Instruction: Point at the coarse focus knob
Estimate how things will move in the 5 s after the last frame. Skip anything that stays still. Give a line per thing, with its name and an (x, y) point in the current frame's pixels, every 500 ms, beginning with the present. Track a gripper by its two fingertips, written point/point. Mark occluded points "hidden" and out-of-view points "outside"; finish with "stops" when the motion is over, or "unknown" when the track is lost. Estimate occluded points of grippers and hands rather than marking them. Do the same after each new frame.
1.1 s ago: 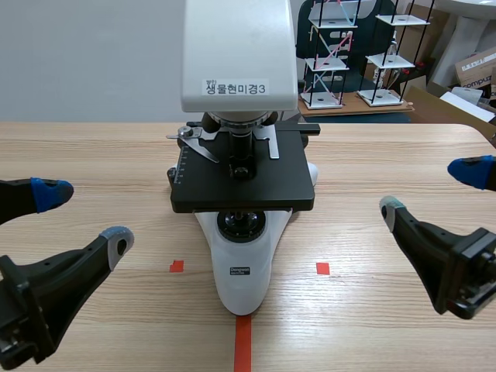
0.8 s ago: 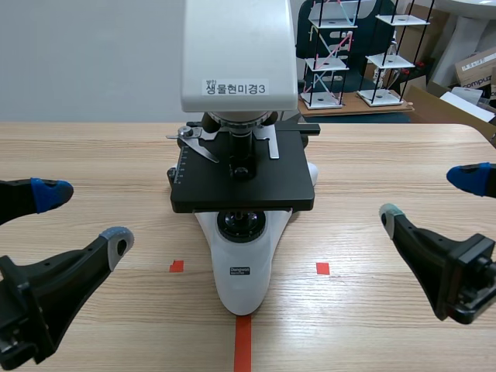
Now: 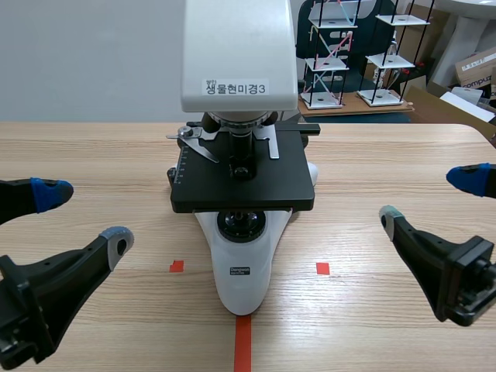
robot's right gripper: (393, 211)/(455, 173) (393, 211)/(455, 173) (393, 211)/(455, 173) (393, 211)/(455, 173) (393, 211)/(455, 173) (423, 193)/(428, 190) (430, 84)/(430, 84) (362, 42)/(362, 42) (328, 69)/(328, 69) stops

